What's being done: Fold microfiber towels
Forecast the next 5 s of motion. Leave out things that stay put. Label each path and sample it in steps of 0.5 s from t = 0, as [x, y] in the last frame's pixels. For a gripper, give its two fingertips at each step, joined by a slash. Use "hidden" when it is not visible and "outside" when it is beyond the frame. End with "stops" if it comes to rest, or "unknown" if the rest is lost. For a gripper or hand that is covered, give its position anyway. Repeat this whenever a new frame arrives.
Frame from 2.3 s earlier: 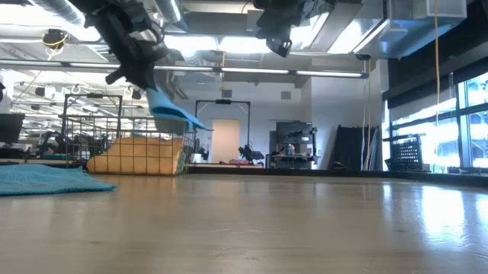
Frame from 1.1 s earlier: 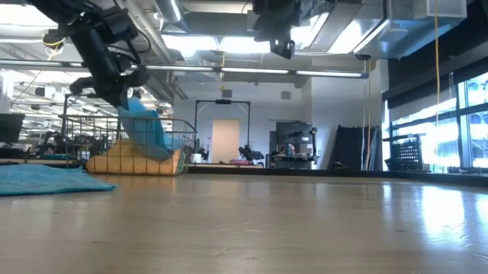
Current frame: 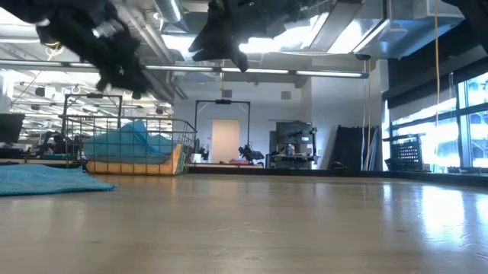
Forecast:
robot's left gripper: [149, 92]/[153, 88] [146, 134]/[151, 133] [136, 126]/[142, 128] [148, 124]/[154, 123] [147, 169]/[153, 168] [160, 128]/[165, 127] [152, 58]/[157, 54] [127, 31]/[133, 24] [114, 22]/[119, 13] [111, 7]/outside [107, 3]/outside
robot's right gripper: [189, 51]/[193, 59] [187, 36]/[191, 48] [187, 29]/[192, 43] [188, 26]/[193, 40] [187, 24]/[193, 39] [187, 13]/[192, 29] [225, 25]/[227, 35] [225, 70]/[227, 78] [193, 104]/[196, 112] [162, 90]/[169, 102] [94, 111]/[109, 126]

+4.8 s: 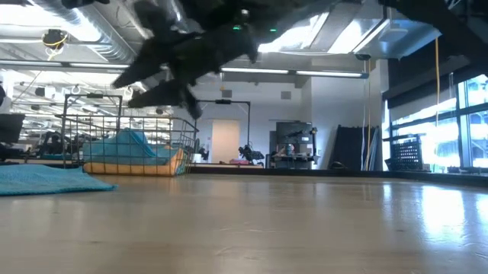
teal microfiber towel: [43, 180] [43, 180] [43, 180] [52, 184] [76, 194] [99, 205] [104, 207] stops
robot's left gripper: [108, 4]/outside [94, 14]/[95, 5] [93, 11]/[98, 0] [85, 2]/outside [85, 2]/outside [85, 0]/outside [105, 5]/outside [106, 4]/outside [104, 1]/outside stops
robot's right gripper: [117, 87]/[130, 105] [77, 126]/[94, 138] [70, 147]/[87, 159] [139, 212]/[147, 213] [307, 186]/[302, 193] [345, 173]/[344, 175] [323, 165]/[328, 174] [311, 177]/[322, 187] [293, 177]/[310, 188] [283, 182]/[301, 194] [287, 196]/[295, 201]

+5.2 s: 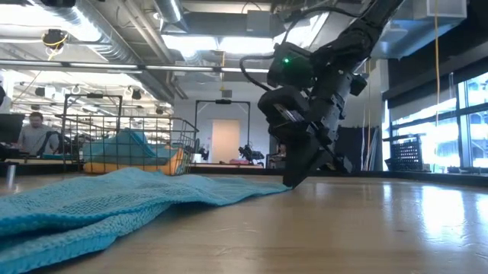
teal microfiber towel: [103, 207] [116, 198] [258, 146] [286, 115] [306, 110] [285, 75] [287, 86] [288, 99] [271, 100] [322, 119] [287, 99]
robot's left gripper: [105, 2]/outside outside outside outside outside outside outside outside outside outside outside
robot's right gripper: [290, 198]/[290, 199] [270, 94]/[270, 94] outside outside outside outside outside outside outside outside outside

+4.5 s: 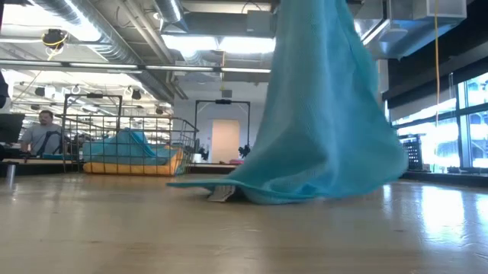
teal microfiber towel: [322, 119] [287, 99] [278, 80] [281, 87] [286, 100] [291, 113] [291, 104] [281, 103] [321, 99] [324, 100] [290, 95]
robot's left gripper: outside outside outside outside outside outside outside outside [278, 14]/[278, 14] [244, 18]/[244, 18] [230, 27]/[230, 27]

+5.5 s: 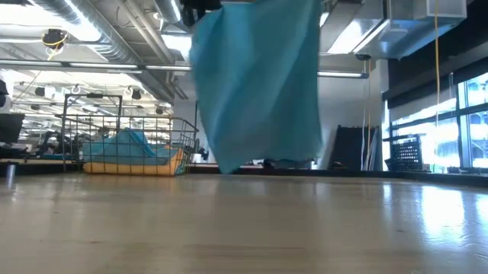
teal microfiber towel: [259, 82] [306, 126] [347, 163] [334, 158] [322, 157] [296, 140] [297, 156] [298, 172] [299, 185] stops
robot's left gripper: [219, 7]/[219, 7] [202, 52]/[202, 52] [205, 62]/[205, 62] [221, 29]/[221, 26] [282, 39]/[289, 14] [311, 23]/outside [313, 21]/outside [241, 108]/[249, 98] [227, 121]/[233, 111] [223, 118]/[229, 106] [215, 114]/[222, 100]
robot's right gripper: outside [395, 36]/[395, 37] [389, 72]/[389, 72] [362, 73]/[362, 73] [345, 68]/[345, 68] [331, 28]/[330, 29] [327, 30]/[327, 30] [337, 102]/[333, 105] [338, 155]/[337, 155] [343, 172]/[344, 172] [344, 180]/[346, 180]

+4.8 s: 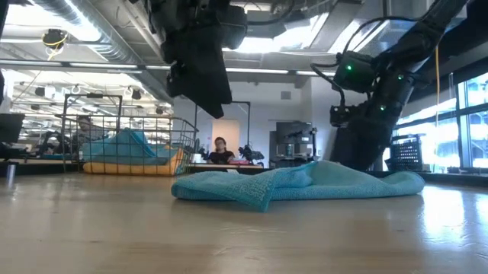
teal microfiber towel: [299, 185] [298, 185] [304, 184] [308, 183] [308, 183] [308, 183] [308, 183] [310, 181] [307, 170] [296, 155] [294, 155]
robot's left gripper: [219, 115]/[225, 103] [212, 112]/[218, 98] [198, 117]/[203, 102] [198, 117]/[202, 103] [210, 115]/[217, 102] [228, 103]/[239, 86] [220, 98]/[230, 79] [223, 99]/[231, 81] [268, 86]/[281, 73] [281, 76]/[293, 63] [278, 76]/[289, 67]
robot's right gripper: [349, 180]/[350, 180] [337, 182]/[339, 182] [345, 187]/[348, 186] [329, 169]/[331, 169] [311, 137]/[310, 139] [320, 153]/[311, 155] [329, 171]/[316, 172] [333, 162]/[331, 162] [316, 117]/[316, 117] [298, 79]/[298, 79] [288, 75]/[288, 75]

